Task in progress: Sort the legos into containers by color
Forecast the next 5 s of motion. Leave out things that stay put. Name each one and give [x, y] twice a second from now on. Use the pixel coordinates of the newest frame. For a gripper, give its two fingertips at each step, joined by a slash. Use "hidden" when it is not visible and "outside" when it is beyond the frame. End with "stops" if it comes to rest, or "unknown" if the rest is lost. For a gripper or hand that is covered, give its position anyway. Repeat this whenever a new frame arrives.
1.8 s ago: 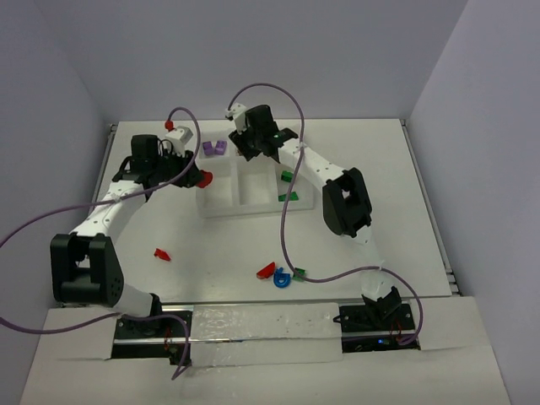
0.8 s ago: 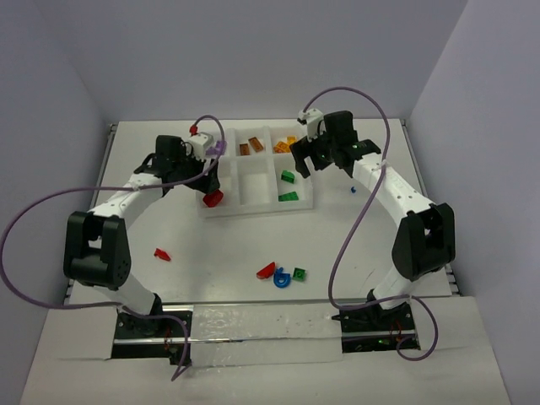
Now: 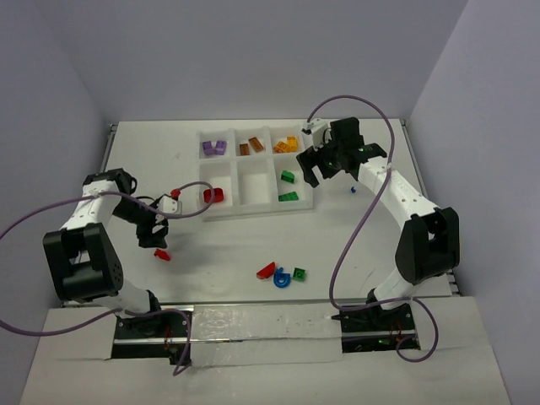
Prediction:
small red tapered piece: [162, 255] [162, 255] [167, 244] [183, 205] [214, 182] hidden [222, 181] stops
red half-round brick: [266, 271] [266, 271] [266, 271] [266, 271] [266, 271] [266, 271] [266, 271] [266, 271] [266, 271] [268, 265] [254, 236]
robot's left gripper: [168, 226]/[167, 247] [165, 240]/[161, 257] [164, 252]/[162, 255] [201, 176]/[201, 176] [225, 172]/[225, 172] [218, 172]/[225, 180] [255, 222]/[257, 235] [259, 255]/[262, 268] [258, 265]/[263, 282] [263, 268]/[265, 273] [246, 236]/[248, 239]
robot's right gripper: [306, 179]/[326, 163] [307, 180]/[328, 164] [308, 181]/[329, 164] [310, 185]/[330, 169] [312, 184]/[333, 168] [315, 187]/[336, 171] [325, 195]/[349, 183] [332, 208]/[356, 197] [337, 207]/[361, 196] stops

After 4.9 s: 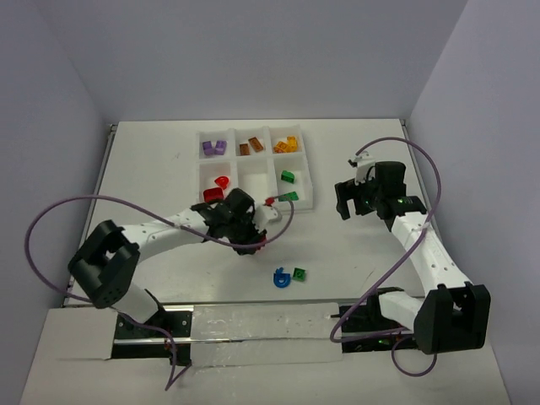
red half-round brick: [258, 244] [239, 203] [225, 179] [226, 189] stops
tiny blue brick: hidden hidden hidden [353, 190] [353, 190] hidden hidden hidden [261, 186] [264, 190] [266, 192]
robot's left gripper: [253, 249]/[255, 252] [224, 197]/[227, 199] [221, 181]/[225, 182] [214, 175]/[226, 181] [208, 151]/[228, 161] [207, 151]/[227, 162] [203, 155]/[225, 166] [172, 160]/[195, 164] [175, 165]/[198, 168] [178, 169]/[200, 172] [176, 170]/[198, 175]
robot's right gripper: [338, 207]/[363, 197] [335, 204]/[359, 195] [336, 194]/[361, 186] [340, 192]/[365, 185] [348, 191]/[365, 187] [350, 188]/[364, 185] [352, 190]/[354, 190] [295, 168]/[296, 166] [257, 180]/[260, 177] [250, 179]/[262, 169] [281, 222]/[289, 204]

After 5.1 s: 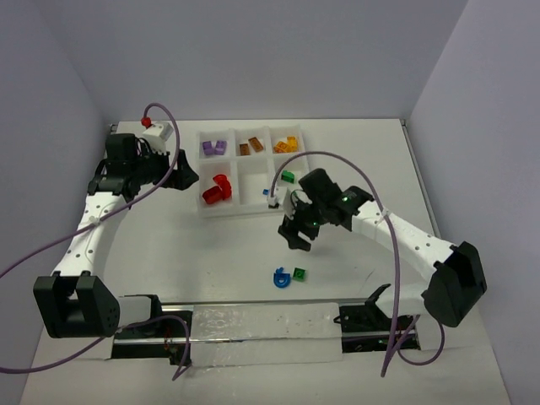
green square brick: [299, 274] hidden hidden hidden [289, 184] stops
robot's left gripper: [175, 171]/[198, 176] [172, 172]/[195, 177] [171, 173]/[195, 178] [178, 175]/[200, 186] [203, 189]/[221, 208] [226, 216]/[234, 241] [264, 261]/[256, 289] [289, 262]/[277, 287] [290, 272]/[278, 293] [287, 274]/[277, 292] [287, 275]/[281, 287]
robot's right gripper: [289, 247]/[295, 226] [301, 284]/[306, 259] [300, 274]/[302, 263] [300, 192]/[307, 184] [289, 182]/[296, 176] [281, 180]/[299, 167] [318, 159]/[342, 147] [323, 178]/[347, 169] stops

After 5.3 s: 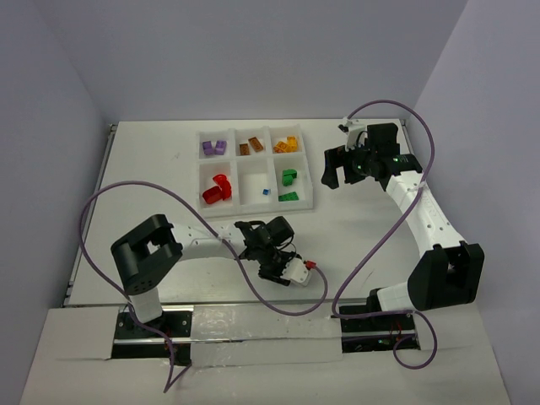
robot's left gripper: [286, 273]/[281, 283] [294, 253]/[290, 265] [273, 266]/[268, 285] [273, 273]/[273, 288] [278, 273]/[279, 288] [279, 273]/[280, 288] [279, 275]/[279, 286] [280, 278]/[280, 280] [273, 266]/[273, 269] [264, 176]/[265, 177] [258, 177]/[259, 179]
robot's right gripper: [323, 180]/[346, 171] [321, 181]/[344, 173] [321, 183]/[344, 174] [321, 185]/[344, 177] [322, 191]/[345, 183] stops

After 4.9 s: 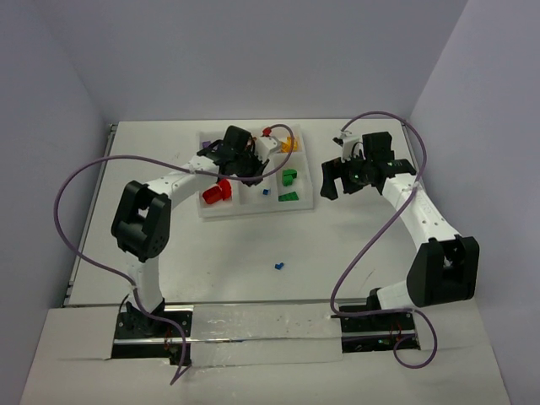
tiny blue brick: [266, 192] [265, 192] [265, 192] [265, 192] [265, 192] [265, 192] [265, 192] hidden [264, 193] [256, 196] [253, 200]
small blue corner piece: [279, 266] [279, 266] [279, 266] [279, 266] hidden hidden hidden hidden hidden [265, 192] [263, 192]
robot's left gripper: [259, 179]/[261, 180] [253, 164]/[263, 174] [202, 130]/[219, 141] [191, 159]/[207, 166] [190, 159]/[207, 166] [191, 159]/[207, 166] [191, 160]/[207, 167] [191, 160]/[207, 167] [192, 157]/[208, 163] [185, 156]/[207, 162] [172, 155]/[195, 156]
robot's right gripper: [322, 193]/[344, 183] [317, 203]/[338, 190] [291, 248]/[298, 231] [281, 270]/[281, 258] [278, 271]/[279, 260] [277, 266]/[277, 263] [274, 261]/[274, 260] [267, 221]/[267, 219] [256, 187]/[256, 186] [248, 185]/[258, 173] [257, 160]/[277, 143]

